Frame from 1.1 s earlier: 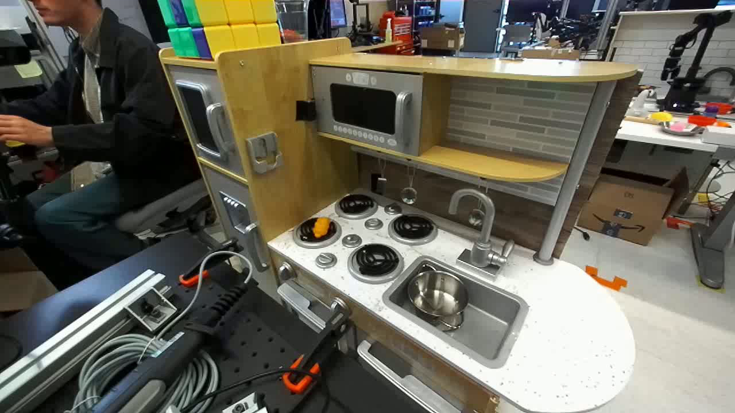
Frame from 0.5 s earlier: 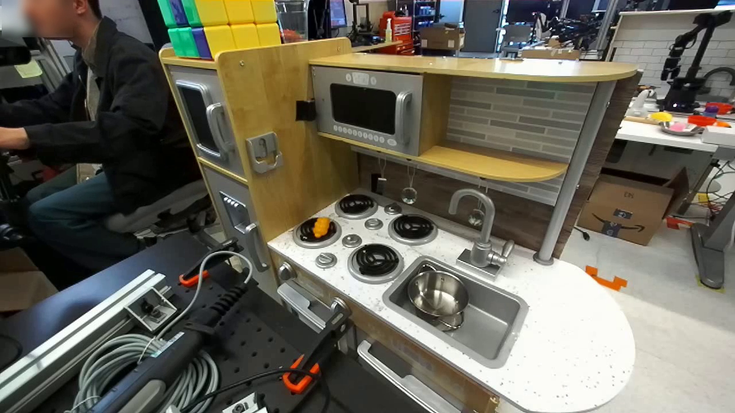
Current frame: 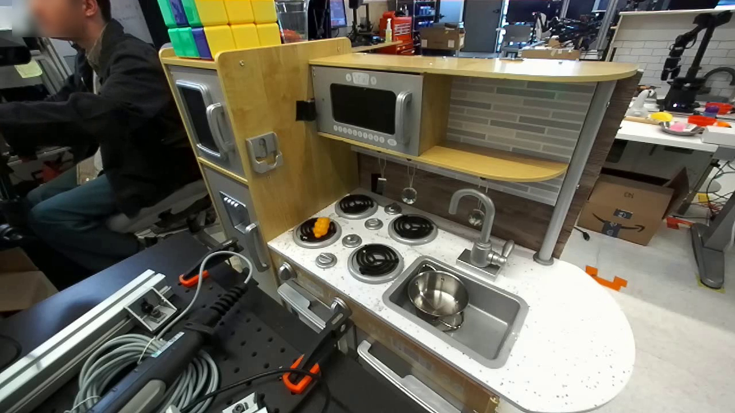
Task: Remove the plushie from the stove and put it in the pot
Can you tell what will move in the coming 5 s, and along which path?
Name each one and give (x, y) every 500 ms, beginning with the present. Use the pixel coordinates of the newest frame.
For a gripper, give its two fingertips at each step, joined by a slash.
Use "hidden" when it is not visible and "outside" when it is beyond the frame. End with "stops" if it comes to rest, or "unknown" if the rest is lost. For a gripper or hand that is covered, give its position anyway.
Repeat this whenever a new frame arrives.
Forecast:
orange plushie: (322, 227) (322, 227) (322, 227) (322, 227) (322, 227) (322, 227) (322, 227) (322, 227) (322, 227) (329, 229) (338, 230)
gripper: (355, 6)/outside (347, 16)/(246, 9) (352, 59)/(267, 58) (319, 145)/(264, 146) (315, 177)/(273, 181) (339, 194)/(300, 198) (340, 202)/(302, 202) (340, 222)/(306, 221) (334, 223)/(302, 222) (337, 227)/(310, 226) (336, 225)/(323, 224)

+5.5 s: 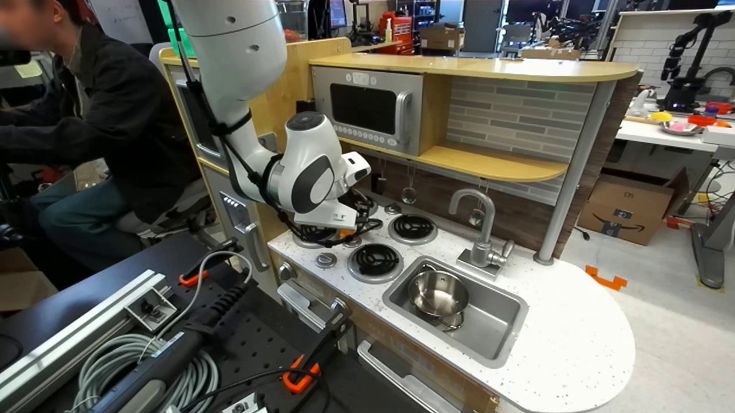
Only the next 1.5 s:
orange plushie: (347, 232) (375, 256) (402, 280) (428, 303)
gripper: (359, 228)/(345, 227) (424, 259)/(408, 255) (443, 291)/(428, 283) (442, 313)/(428, 303)

